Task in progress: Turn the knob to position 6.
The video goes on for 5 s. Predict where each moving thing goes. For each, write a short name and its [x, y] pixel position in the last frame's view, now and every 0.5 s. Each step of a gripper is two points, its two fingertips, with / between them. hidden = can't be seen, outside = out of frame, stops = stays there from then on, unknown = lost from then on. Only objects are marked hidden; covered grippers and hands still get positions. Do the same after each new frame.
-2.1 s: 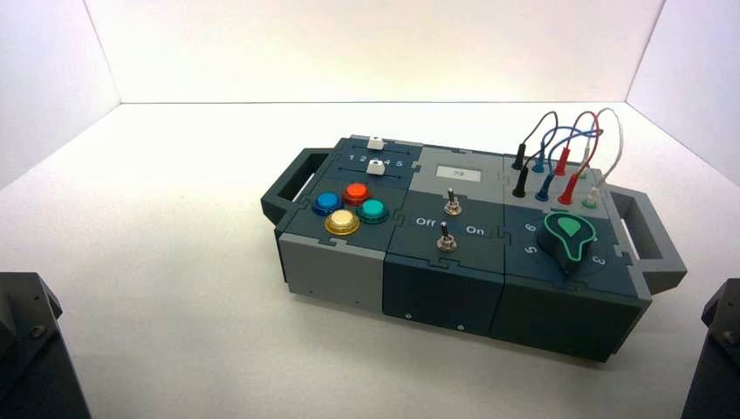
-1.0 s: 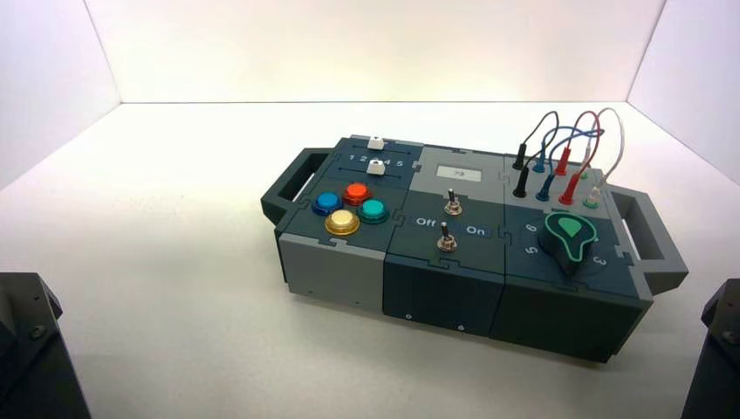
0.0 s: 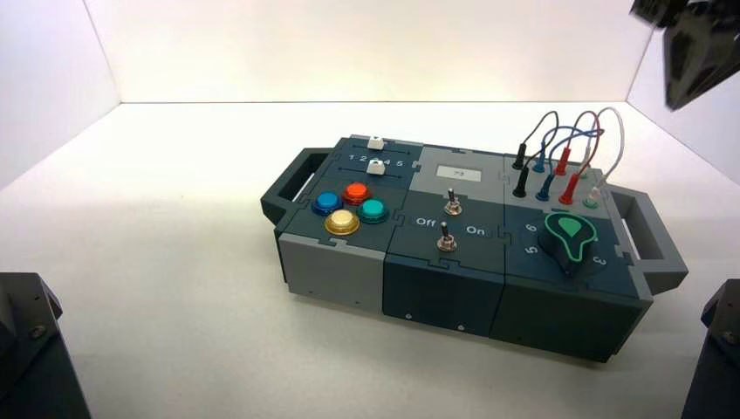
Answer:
grey control box with handles: [465, 243] [465, 243] [465, 243] [464, 243] [451, 243] [418, 244] [385, 244] [377, 245] stops
black and green knob: [568, 240] [568, 240] [568, 240] [566, 240] [555, 239] [525, 236] [495, 234] [487, 235] stops
robot's right gripper: [691, 91]/[692, 91] [656, 140]/[657, 140] [631, 163]/[631, 163] [620, 181]/[621, 181] [610, 182]/[611, 182] [566, 165]/[567, 165] [526, 172]/[526, 172] [523, 150]/[524, 150] [578, 72]/[579, 72] [615, 76]/[616, 76] [601, 136]/[602, 136]

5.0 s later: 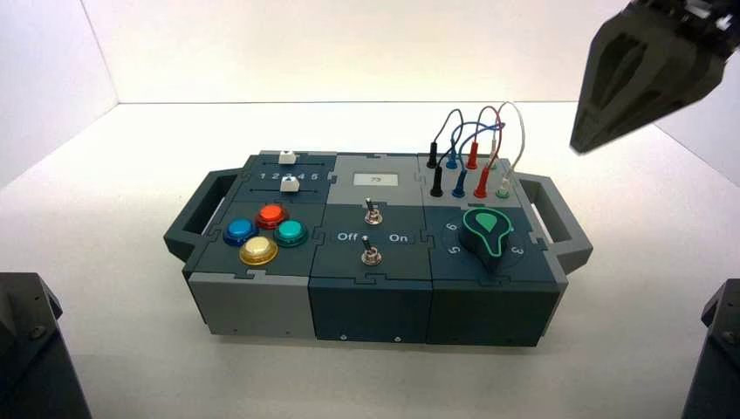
robot's right gripper: [600, 139]/[600, 139] [582, 185]/[582, 185] [531, 238]/[531, 238] [528, 246]/[528, 246] [527, 256]/[528, 256] [521, 261]/[522, 261] [517, 261]/[518, 261] [503, 267]/[504, 266] [481, 260]/[482, 260] [468, 255]/[468, 255] [453, 249]/[453, 249]

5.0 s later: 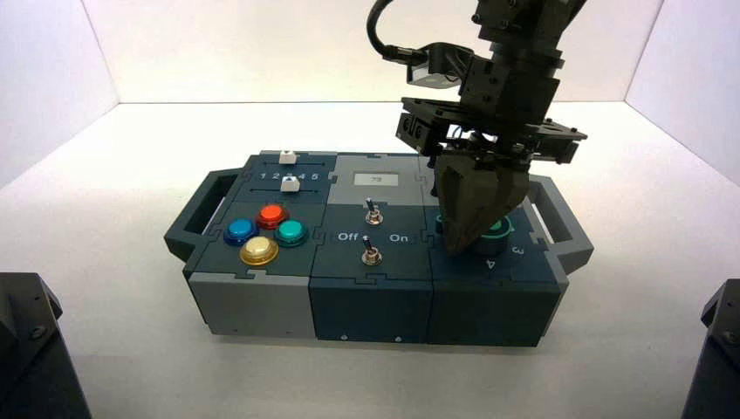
robot's right gripper: [453, 249]/[453, 249] [447, 248]/[448, 248] [436, 242]/[437, 242] [435, 242]/[436, 242] [433, 240]/[434, 240] [425, 231]/[426, 230] stops

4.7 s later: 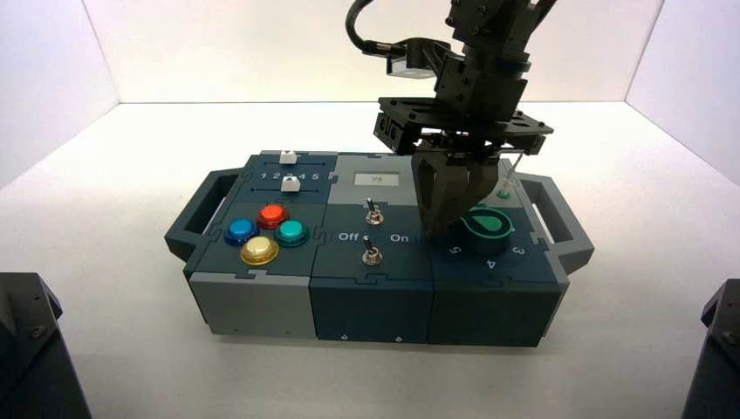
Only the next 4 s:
robot's right gripper: [427, 234]/[427, 234] [428, 234]/[428, 234] [428, 234]/[428, 234] [426, 232]/[427, 232] [425, 229]/[425, 229] [421, 221]/[422, 221] [405, 163]/[406, 163] [414, 163]/[415, 163] unknown

